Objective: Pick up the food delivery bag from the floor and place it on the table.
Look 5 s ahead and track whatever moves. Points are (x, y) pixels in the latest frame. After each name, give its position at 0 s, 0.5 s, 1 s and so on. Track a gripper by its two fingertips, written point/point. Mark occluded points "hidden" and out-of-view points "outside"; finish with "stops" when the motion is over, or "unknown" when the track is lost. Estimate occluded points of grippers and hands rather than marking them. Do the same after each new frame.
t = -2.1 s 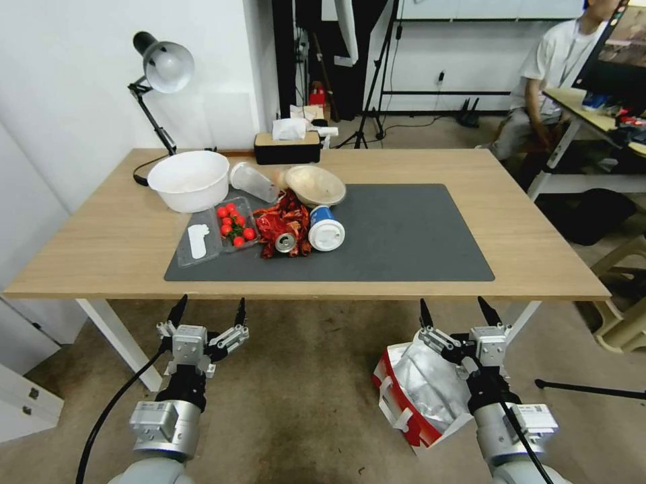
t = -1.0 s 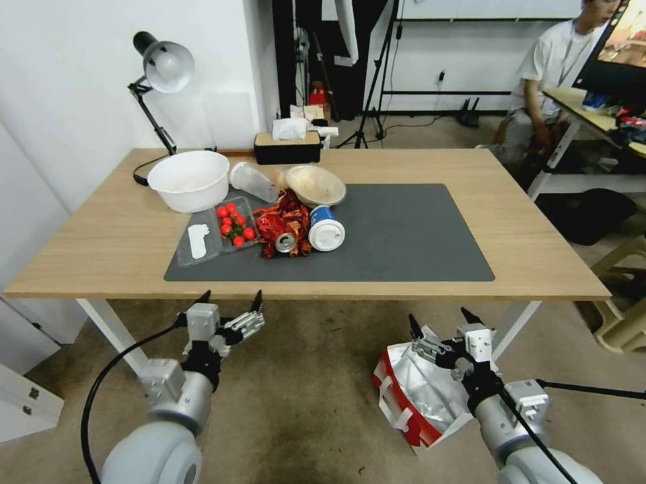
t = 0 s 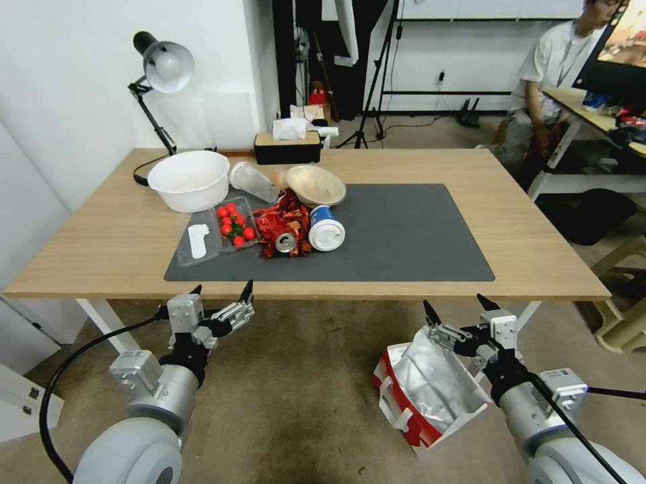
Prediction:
red and white delivery bag: (428, 389) (429, 389) (430, 387) (432, 384) (434, 381) (437, 379) (439, 376) (441, 373) (443, 371) (446, 368) (449, 366)
robot's right gripper: (478, 296)/(426, 302) (473, 298)/(422, 304) (471, 299)/(420, 305) (468, 302)/(418, 308) (469, 303)/(419, 309) (469, 304)/(420, 310) (467, 305)/(418, 313) stops

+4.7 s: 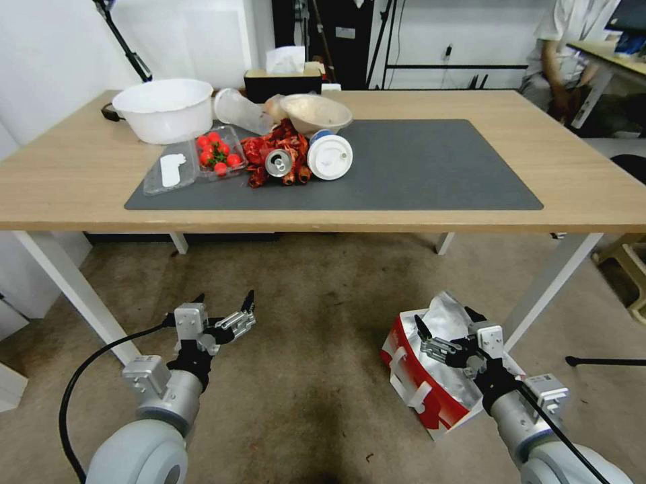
red and white delivery bag: (447, 367) (450, 365) (453, 362) (456, 359) (459, 356) (462, 352) (465, 348) (467, 344) stops
robot's right gripper: (466, 309)/(417, 317) (465, 310)/(417, 318) (464, 311)/(416, 319) (462, 311)/(414, 319) (463, 311)/(415, 320) (463, 315)/(415, 324) (462, 315)/(415, 324) (462, 316)/(415, 324) (461, 317)/(414, 325) (481, 276)/(436, 287) (497, 251)/(460, 269)

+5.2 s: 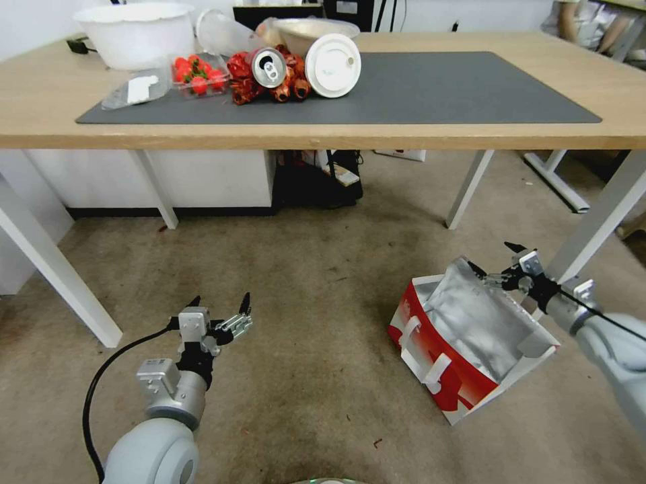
red and white delivery bag: (468, 341) (468, 341) (468, 341) (468, 341) (456, 333) (442, 343) (414, 358) (412, 357) (413, 365) (410, 371) (406, 375)
robot's left gripper: (201, 297)/(249, 294) (198, 298)/(246, 294) (197, 300)/(244, 295) (196, 301)/(243, 296) (192, 300)/(239, 294) (188, 299)/(236, 292) (181, 299)/(230, 290) (179, 296)/(228, 287) (174, 293)/(225, 284) stops
robot's right gripper: (506, 243)/(471, 262) (487, 257)/(459, 277) (474, 267)/(459, 279) (464, 273)/(462, 274) (442, 266)/(442, 266) (422, 269)/(422, 269) (414, 268)/(414, 268) (422, 271)/(422, 271) (420, 280)/(420, 280) (417, 288)/(417, 288) (412, 292)/(412, 292)

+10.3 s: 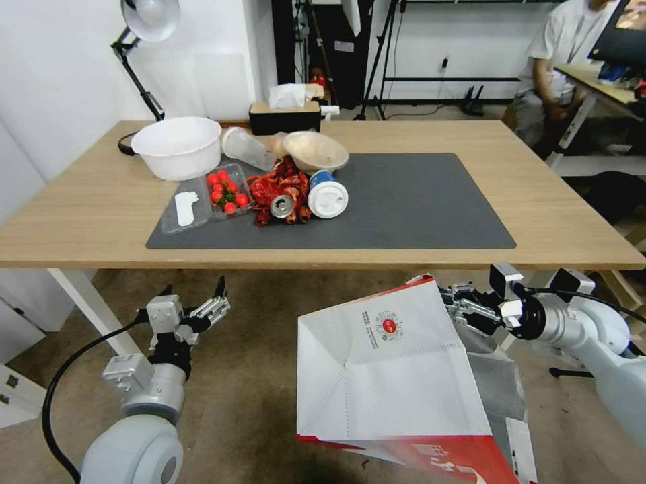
red and white delivery bag: (414, 378) (413, 379) (413, 380) (413, 381) (414, 380) (414, 379) (416, 382) (411, 363) (415, 307) (444, 222) (467, 184)
robot's right gripper: (414, 296)/(414, 296) (413, 298)/(413, 298) (414, 298)/(414, 298) (414, 298)/(415, 298) (415, 297)/(415, 297) (415, 296)/(415, 297) (417, 299)/(417, 299) (416, 295)/(416, 295) (448, 206)/(448, 206) (498, 93)/(498, 93) (520, 103)/(520, 103)

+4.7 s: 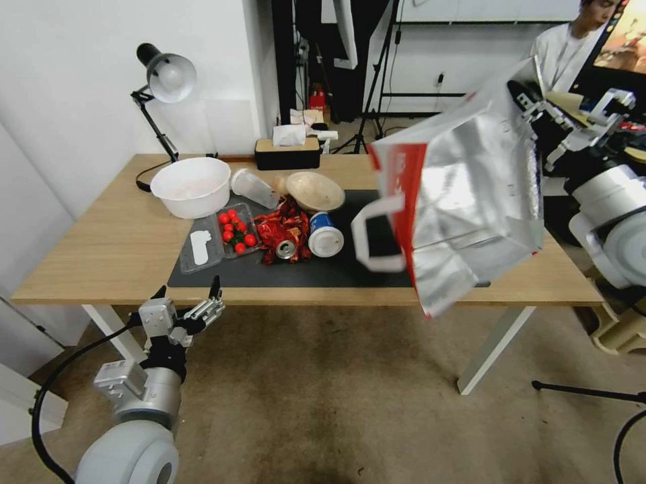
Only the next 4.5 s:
robot's left gripper: (168, 286)/(219, 276) (171, 289)/(222, 280) (170, 292)/(222, 283) (169, 292)/(220, 282) (169, 293)/(221, 283) (171, 293)/(222, 284) (172, 294)/(224, 285) (172, 291)/(223, 282) (171, 291)/(223, 285) (177, 297)/(228, 292)
robot's right gripper: (516, 84)/(516, 83) (512, 117)/(512, 117) (504, 121)/(504, 121) (501, 126)/(501, 125) (508, 126)/(506, 122) (526, 122)/(513, 110) (529, 129)/(505, 118) (533, 137)/(500, 133) (528, 170)/(481, 176) (520, 240)/(472, 245)

